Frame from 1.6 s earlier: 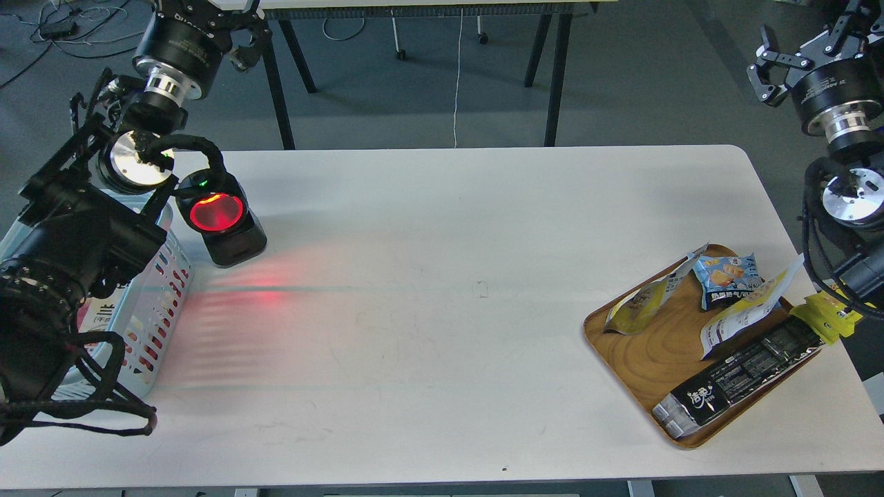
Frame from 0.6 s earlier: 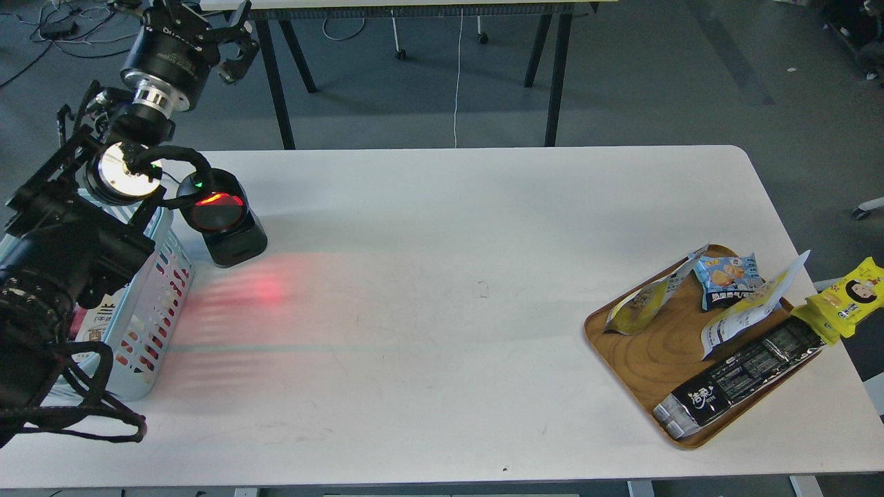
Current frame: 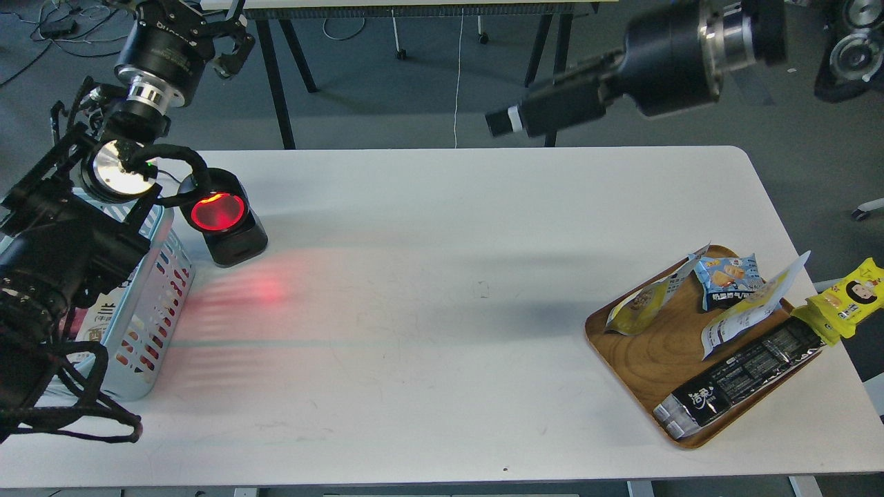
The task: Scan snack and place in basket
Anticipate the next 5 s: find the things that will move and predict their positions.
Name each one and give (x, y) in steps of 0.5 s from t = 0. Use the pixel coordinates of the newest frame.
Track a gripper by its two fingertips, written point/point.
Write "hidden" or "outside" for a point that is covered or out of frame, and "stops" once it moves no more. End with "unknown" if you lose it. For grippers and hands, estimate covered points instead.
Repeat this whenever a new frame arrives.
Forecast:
yellow and white snack pouch: (649, 298) (649, 298) (649, 298) (647, 298) (638, 296) (557, 272) (449, 253) (417, 284) (426, 296) (434, 298) (434, 298)
robot's left gripper: outside/(247, 4) outside/(248, 8) outside/(257, 14) outside/(257, 12) outside/(252, 9) outside/(241, 6) outside/(236, 8) outside/(233, 14) outside/(231, 12) outside outside
robot's right gripper: (491, 139)/(530, 110) (606, 309)/(609, 244) (659, 300)/(663, 243) (661, 280)/(662, 268) (656, 280)/(656, 280) (586, 222)/(586, 222) (470, 237)/(470, 237) (429, 267)/(429, 266) (420, 278)/(421, 261) (385, 121)/(421, 70) outside

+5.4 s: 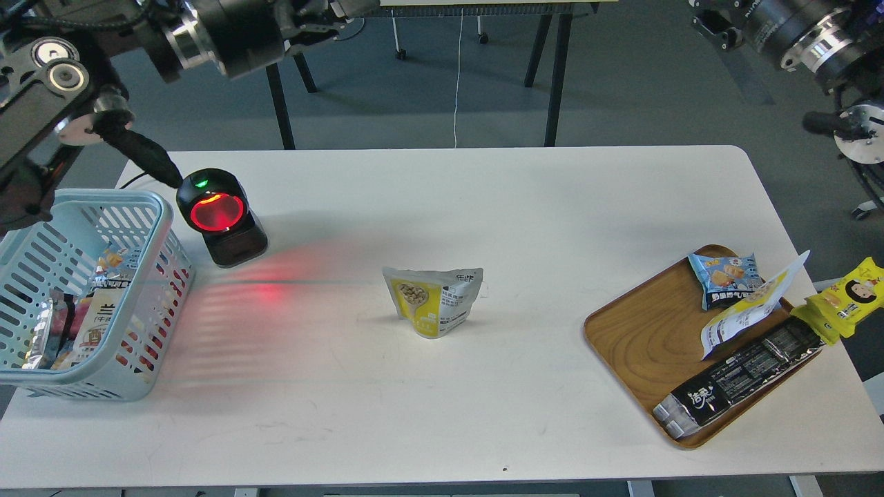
yellow and white snack pouch: (434, 298) (434, 298) (434, 298) (434, 298) (391, 268) (279, 245) (272, 239) (276, 221) (279, 225) (265, 204) (122, 154)
robot's left gripper: outside/(384, 21) (482, 281)/(455, 225) (448, 291)/(432, 259) (439, 281)/(439, 281) (395, 248)/(395, 248) (282, 217)/(282, 217) (274, 211)/(274, 211) (276, 195)/(276, 195) (281, 210)/(281, 209) (269, 190)/(268, 189) (90, 110)/(90, 110)
robot's right gripper: outside outside/(757, 46) outside/(728, 41) outside/(729, 45) outside/(746, 31) outside/(764, 15) outside/(762, 15) outside/(761, 15) outside/(745, 20) outside/(749, 17) outside/(752, 15)

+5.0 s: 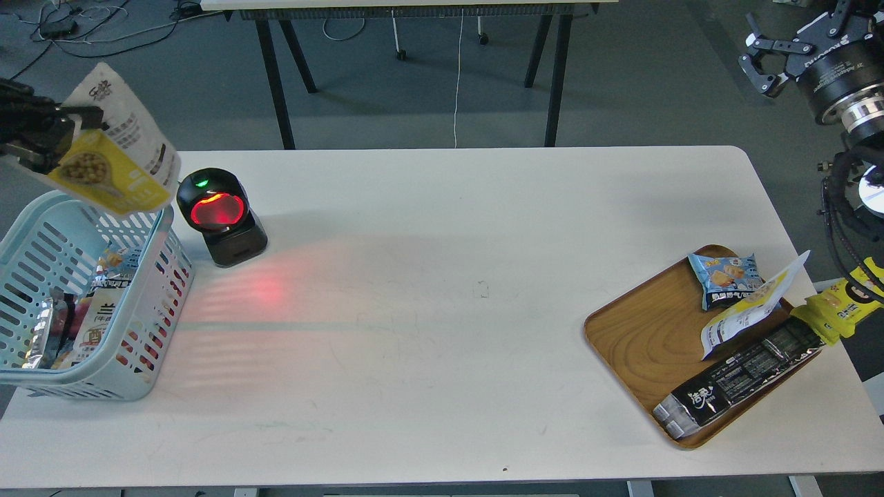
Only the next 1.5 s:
yellow and white snack pouch: (108, 149) (53, 204) (103, 244) (104, 244)
robot's left gripper: (76, 119)/(76, 119) (39, 178)/(10, 162) (88, 53)/(38, 51) outside
robot's right gripper: outside/(752, 15) outside/(756, 12) outside outside

